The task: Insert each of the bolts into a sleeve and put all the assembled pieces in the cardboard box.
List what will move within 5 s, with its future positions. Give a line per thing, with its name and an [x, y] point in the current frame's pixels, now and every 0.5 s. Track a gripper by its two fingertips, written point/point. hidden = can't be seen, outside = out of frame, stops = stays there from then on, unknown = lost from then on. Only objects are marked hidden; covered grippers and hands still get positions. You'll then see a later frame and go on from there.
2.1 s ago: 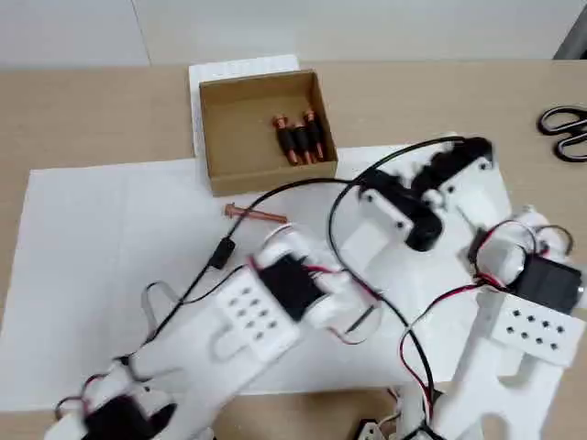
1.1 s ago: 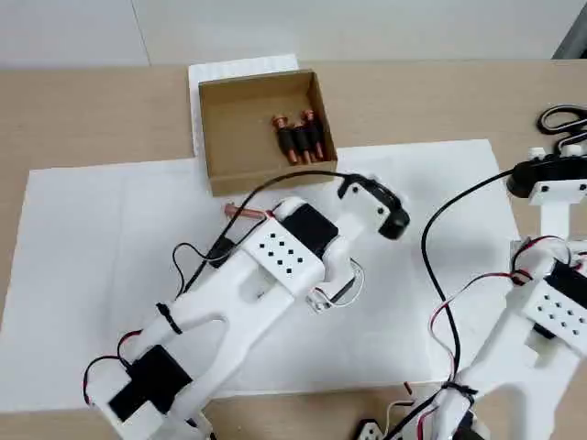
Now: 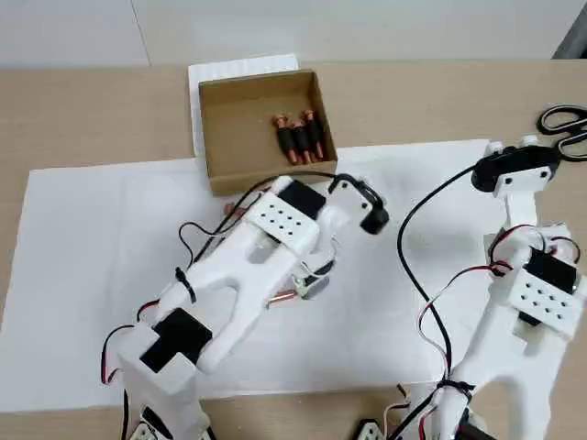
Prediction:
copper bolt: [283, 296] [283, 296] [284, 297] [286, 295] [285, 276] [279, 250] [292, 237] [265, 271] [249, 299] stops
left gripper: [303, 299]/[283, 277] [301, 303]/[284, 282] [300, 306]/[286, 287] [296, 298]/[286, 287] [292, 278]/[281, 270] [285, 245]/[273, 247] [283, 229]/[279, 242] [261, 277]/[255, 269] [250, 290]/[238, 265] [278, 276]/[240, 261] [306, 263]/[243, 257]
right gripper: [492, 236]/[512, 234] [490, 236]/[510, 233] [489, 236]/[509, 233] [488, 236]/[508, 233] [484, 236]/[504, 233] [483, 234]/[503, 233] [485, 238]/[505, 236] [500, 240]/[520, 239] [504, 240]/[524, 239] [496, 239]/[516, 238] [489, 238]/[509, 236]

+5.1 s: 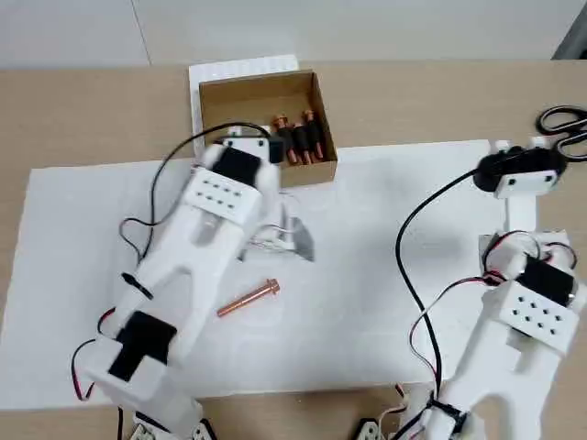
copper bolt: [249, 299] [249, 299] [249, 299] [249, 299] [249, 299] [249, 299] [249, 299] [251, 301] [256, 276] [298, 177] [303, 115]
left gripper: [312, 260]/[244, 257] [297, 303]/[246, 262] [267, 314]/[223, 267] [248, 321]/[207, 273] [245, 322]/[209, 276] [254, 325]/[226, 283] [251, 320]/[237, 291] [252, 311]/[244, 296] [257, 287]/[249, 272] [305, 181]/[294, 171] [314, 117]/[299, 109]
right gripper: [487, 237]/[507, 236] [482, 235]/[503, 233] [481, 232]/[501, 229] [480, 229]/[500, 227] [480, 229]/[500, 226] [480, 229]/[500, 226] [473, 229]/[493, 226] [468, 229]/[488, 226] [469, 228]/[489, 225] [464, 201]/[484, 199] [408, 163]/[428, 160]

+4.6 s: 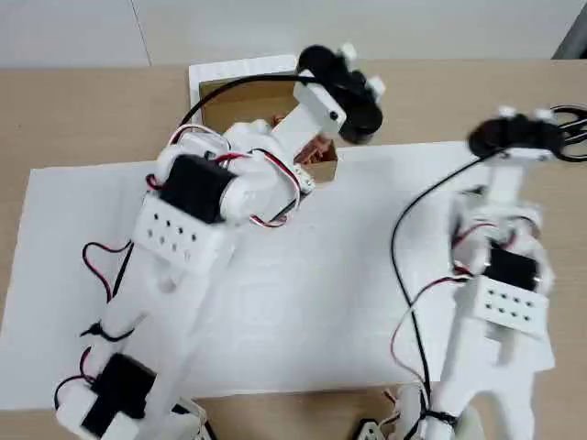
copper bolt: [308, 153] [302, 105] [316, 94] [269, 145] [257, 194] [234, 216] [227, 225] [230, 229] [238, 230] [243, 229] [251, 230]
black sleeve: hidden [405, 158] [398, 181] [327, 200] [289, 213] [249, 240] [245, 265] [247, 270] [251, 264] stops
left gripper: [316, 156]/[305, 147] [314, 107]/[298, 100] [341, 81]/[315, 81] [290, 145]/[262, 142] [272, 197]/[248, 192] [249, 222]/[227, 214] [242, 228]/[219, 224] [244, 231]/[222, 229] [251, 233]/[229, 229] [256, 233]/[235, 229] [264, 234]/[242, 230]
right gripper: [462, 194]/[482, 192] [394, 155]/[415, 151] [386, 176]/[406, 174] [315, 199]/[335, 192] [278, 215]/[296, 205] [239, 243]/[257, 231] [235, 268]/[253, 253] [237, 273]/[254, 257] [242, 267]/[259, 250] stops

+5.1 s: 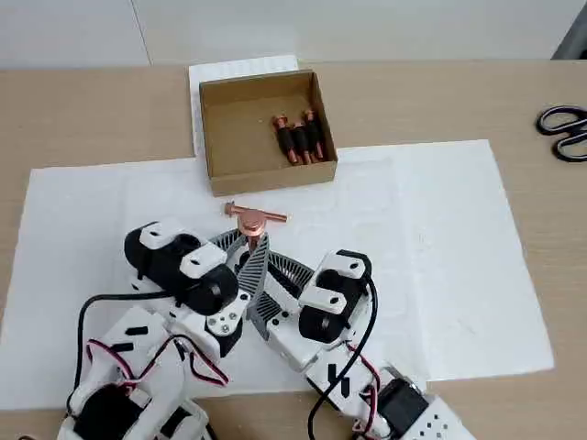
copper bolt: [252, 230] [260, 244] [247, 241] [237, 258] [231, 274] [232, 285] [234, 295] [233, 288] [234, 312] hidden hidden
black sleeve: [252, 263] hidden [261, 256] [278, 252] [303, 244] [335, 230] [367, 215] [366, 215] [366, 215] [366, 215] [371, 215]
left gripper: [266, 235]/[244, 230] [271, 243]/[257, 235] [259, 239]/[245, 231] [248, 256]/[234, 248] [243, 271]/[228, 265] [245, 282]/[229, 278] [247, 293]/[230, 291] [247, 288]/[229, 284] [248, 295]/[227, 292] [242, 286]/[226, 285] [242, 286]/[228, 284]
right gripper: [243, 267]/[261, 250] [255, 258]/[274, 242] [251, 258]/[270, 242] [267, 253]/[286, 239] [290, 242]/[311, 231] [322, 226]/[344, 218] [354, 210]/[377, 205] [353, 210]/[376, 205] [353, 210]/[376, 205] [353, 210]/[376, 205] [358, 209]/[381, 205]

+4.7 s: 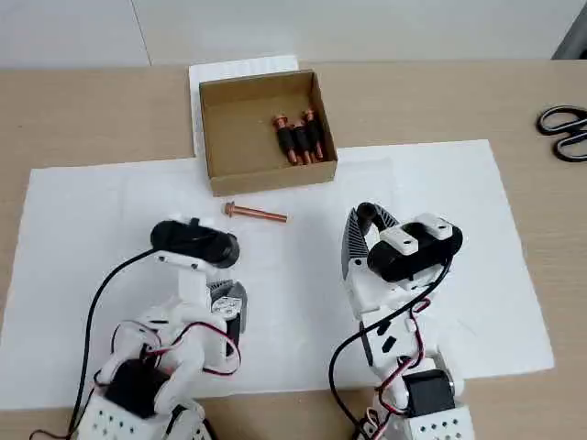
copper bolt: hidden hidden [228, 324] [228, 324] [228, 324] [228, 324] [228, 324] [242, 313] [277, 284] [311, 255] [324, 245]
black sleeve: [366, 215] [374, 214] [382, 213] [383, 213] [383, 213] [383, 213] [384, 210] [386, 207] [388, 208] [391, 209] [422, 208]
left gripper: [239, 282]/[229, 280] [244, 289]/[227, 286] [249, 296]/[225, 291] [256, 306]/[226, 299] [250, 306]/[225, 299] [249, 306]/[225, 300] [247, 307]/[226, 302] [255, 298]/[241, 293] [290, 273]/[277, 266] [325, 248]/[312, 240] [337, 241]/[325, 232]
right gripper: [353, 210]/[376, 205] [361, 208]/[384, 204] [370, 206]/[393, 203] [371, 206]/[394, 203] [371, 206]/[394, 203] [371, 206]/[394, 203] [372, 203]/[395, 201] [374, 200]/[397, 197] [377, 201]/[399, 198] [379, 203]/[402, 200] [410, 203]/[433, 202]

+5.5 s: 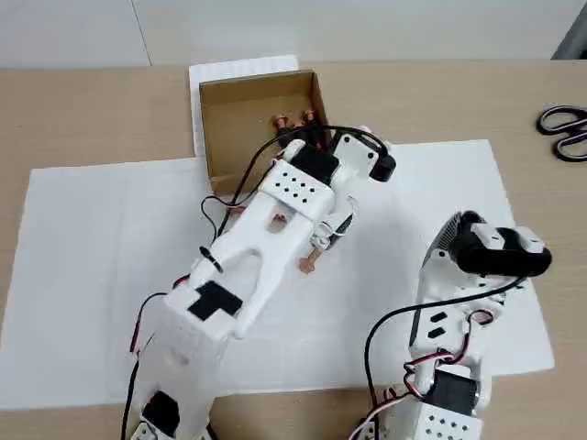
copper bolt: [324, 244] [324, 245] [324, 244] [327, 251] [338, 233] [336, 224] hidden [343, 225] [347, 201] [348, 189] [328, 220]
black sleeve: [469, 223] [467, 225] [463, 224] [460, 223] [467, 225] [467, 225] [463, 224] [465, 222] [475, 220] [481, 220] [481, 220]
left gripper: [332, 245]/[321, 236] [327, 260]/[317, 236] [331, 255]/[319, 237] [337, 255]/[325, 243] [348, 231]/[334, 225] [345, 221]/[331, 216] [352, 244]/[341, 234] [355, 242]/[343, 231] [356, 196]/[341, 193] [355, 181]/[340, 182] [334, 213]/[320, 219]
right gripper: [458, 214]/[480, 217] [457, 215]/[479, 219] [453, 214]/[475, 218] [449, 214]/[471, 217] [457, 215]/[479, 219] [457, 215]/[479, 219] [453, 215]/[475, 218] [454, 213]/[476, 217] [465, 211]/[487, 215] [471, 210]/[493, 215] [471, 210]/[493, 215]

